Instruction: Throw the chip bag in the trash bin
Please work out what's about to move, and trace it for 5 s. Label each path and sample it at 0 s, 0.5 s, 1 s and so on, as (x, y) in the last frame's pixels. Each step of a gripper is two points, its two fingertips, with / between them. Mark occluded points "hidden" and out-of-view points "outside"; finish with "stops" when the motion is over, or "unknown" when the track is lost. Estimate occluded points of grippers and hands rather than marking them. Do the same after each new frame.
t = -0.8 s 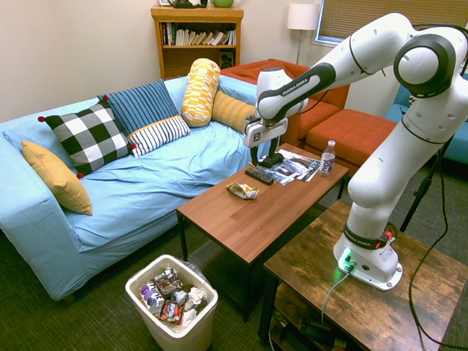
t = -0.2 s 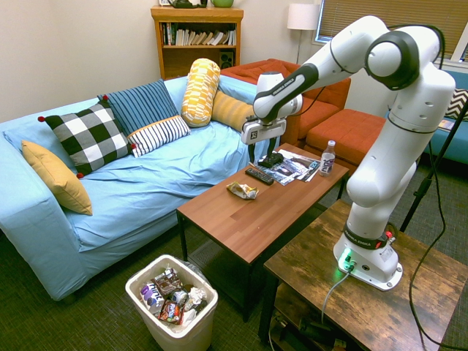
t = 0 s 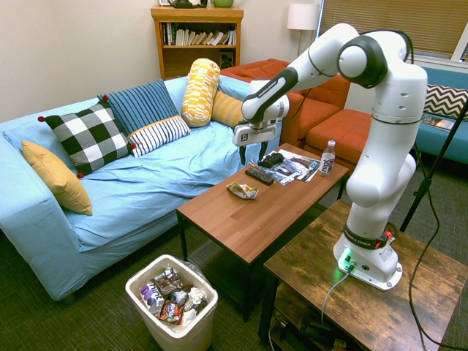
yellow chip bag: (243, 191) (243, 191) (243, 191) (240, 191) (237, 191) (237, 191) (237, 184) (224, 176) (195, 175) (162, 223) (154, 252)
robot gripper: (244, 165)/(260, 162) (231, 176)/(248, 173) (234, 183)/(252, 184) (234, 184)/(250, 185) (233, 185)/(247, 187) (235, 186)/(245, 187) (237, 178)/(242, 179) (226, 169)/(228, 169) (197, 167)/(199, 166) (162, 218)/(164, 217) (157, 246)/(160, 244)

